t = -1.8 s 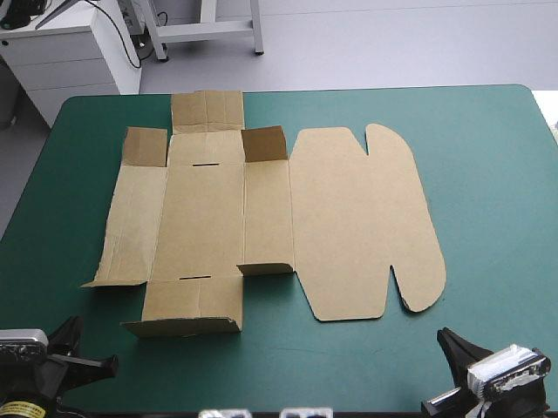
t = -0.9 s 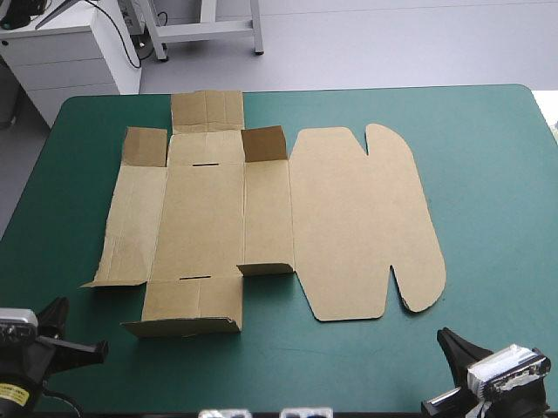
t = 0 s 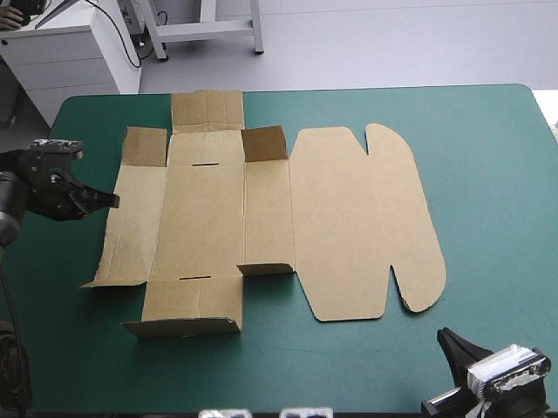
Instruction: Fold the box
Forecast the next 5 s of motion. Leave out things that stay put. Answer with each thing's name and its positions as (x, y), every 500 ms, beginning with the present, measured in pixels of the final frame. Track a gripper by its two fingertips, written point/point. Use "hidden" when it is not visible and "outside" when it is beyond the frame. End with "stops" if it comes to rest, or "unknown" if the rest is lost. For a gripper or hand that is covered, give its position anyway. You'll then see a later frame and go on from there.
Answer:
brown cardboard box: (272, 218) (272, 218) (272, 218) (272, 217) (283, 216) (286, 215) (277, 212) (279, 225) (258, 263) (272, 276) (282, 284)
left gripper: (84, 207)/(88, 212) (91, 222)/(91, 217) (110, 231)/(114, 223) (140, 231)/(144, 225) (159, 233)/(162, 229) (157, 233)/(161, 229) (152, 210)/(156, 206) (175, 174)/(180, 173) (214, 183)/(217, 189) (233, 180)/(235, 187) (246, 177)/(247, 184)
right gripper: (439, 332)/(446, 328) (439, 332)/(446, 328) (439, 331)/(446, 328) (439, 332)/(446, 328) (440, 331)/(447, 327) (440, 331)/(447, 327) (440, 331)/(447, 327) (441, 329)/(449, 326) (444, 325)/(451, 322) (449, 322)/(456, 319) (457, 320)/(465, 317)

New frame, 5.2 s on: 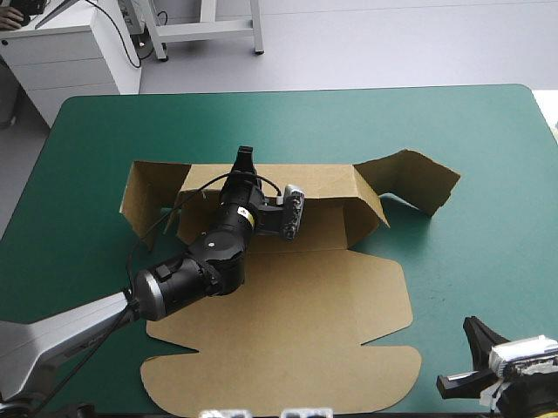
brown cardboard box: (282, 282) (276, 278) (275, 277) (278, 276) (272, 277) (263, 280) stops
left gripper: (246, 174)/(247, 182) (238, 167)/(239, 175) (240, 166)/(241, 174) (243, 165)/(244, 173) (242, 162)/(243, 170) (241, 162)/(242, 170) (240, 162)/(240, 170) (239, 162)/(240, 170) (239, 164)/(240, 171) stops
right gripper: (466, 320)/(473, 317) (466, 213)/(471, 207) (432, 161)/(436, 156) (391, 163)/(396, 158) (387, 186)/(391, 182) (366, 219)/(370, 214) (343, 230)/(348, 224) (338, 230)/(350, 224) (329, 224)/(345, 218) (325, 217)/(336, 212) (327, 208)/(334, 204)

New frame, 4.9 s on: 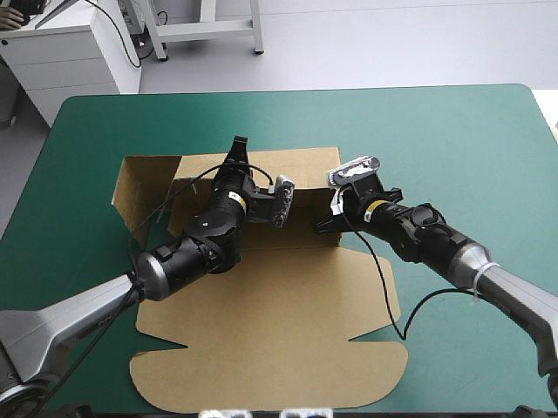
brown cardboard box: (261, 280) (268, 286) (277, 288) (313, 279) (344, 257) (348, 250) (351, 261) (353, 272) (356, 282) (357, 290) (357, 291)
left gripper: (240, 165)/(241, 172) (228, 153)/(230, 189) (183, 135)/(212, 155) (120, 126)/(157, 140) (105, 134)/(124, 143) (121, 153)/(130, 156) (121, 176)/(129, 179) (120, 199)/(128, 201) (120, 210)/(127, 212) stops
right gripper: (327, 208)/(334, 204) (327, 208)/(334, 204) (329, 209)/(336, 204) (355, 193)/(363, 189) (386, 163)/(394, 160) (392, 156)/(400, 153) (390, 169)/(398, 166) (388, 182)/(396, 179) (386, 187)/(401, 182) (383, 185)/(414, 176) (393, 174)/(424, 166)

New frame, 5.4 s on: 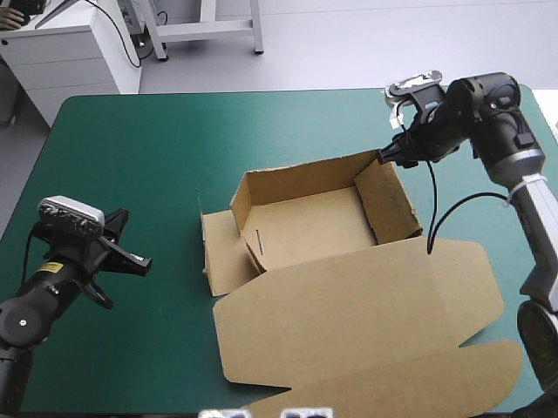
brown cardboard box: (357, 291) (357, 291) (356, 292) (356, 267) (368, 246) (359, 218) (360, 221) (358, 227) (353, 237) (350, 242) (348, 242)
left gripper: (120, 210)/(127, 212) (122, 209)/(129, 212) (123, 209)/(130, 212) (129, 212)/(136, 214) (126, 207)/(133, 210) (146, 212)/(152, 214) (188, 207)/(191, 210) (214, 192)/(215, 196) (219, 179)/(220, 183) (224, 173)/(224, 179) (232, 164)/(232, 170)
right gripper: (402, 165)/(431, 159) (395, 202)/(414, 195) (394, 217)/(403, 212) (406, 181)/(416, 179) (434, 154)/(443, 151) (438, 123)/(447, 120) (437, 122)/(446, 119) (428, 130)/(437, 127) (412, 145)/(420, 141) (403, 151)/(412, 148) (400, 153)/(409, 150)

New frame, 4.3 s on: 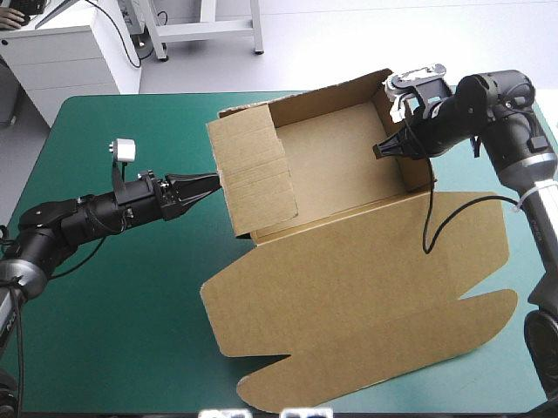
brown cardboard box: (351, 241) (349, 242) (347, 243) (336, 252) (323, 264) (310, 276) (307, 268) (308, 267) (314, 263) (320, 257) (327, 251)
left gripper: (220, 178)/(221, 183) (228, 169)/(229, 174) (236, 159)/(236, 165) (230, 166)/(233, 171) (219, 177)/(226, 180) (209, 188)/(219, 190) (211, 194)/(221, 194) (208, 193)/(232, 195) (209, 189)/(237, 191) (210, 186)/(241, 187) (212, 182)/(244, 182)
right gripper: (405, 151)/(413, 147) (402, 152)/(410, 149) (399, 154)/(408, 150) (387, 163)/(396, 160) (372, 174)/(382, 171) (358, 185)/(367, 182) (348, 181)/(357, 179) (329, 180)/(359, 173) (330, 175)/(363, 167) (337, 169)/(369, 161) (343, 163)/(374, 155)

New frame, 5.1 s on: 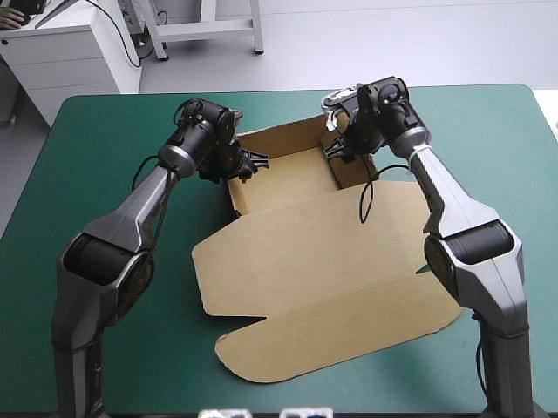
brown cardboard box: (328, 250) (328, 250) (328, 250) (328, 250) (338, 246) (363, 235) (387, 224) (449, 218) (474, 218) stops
left gripper: (212, 181)/(245, 181) (181, 151)/(213, 150) (146, 158)/(173, 157) (105, 224)/(120, 225) (81, 271)/(89, 273) (81, 289)/(88, 292) (80, 308)/(87, 311) (80, 313)/(87, 315) (80, 312)/(87, 315) (81, 309)/(88, 312) (82, 304)/(89, 307)
right gripper: (344, 162)/(375, 153) (361, 137)/(390, 129) (368, 126)/(396, 118) (361, 135)/(389, 127) (371, 143)/(395, 136) (405, 149)/(422, 144) (438, 155)/(449, 152) (519, 162)/(525, 162) (553, 170)/(556, 168) outside outside

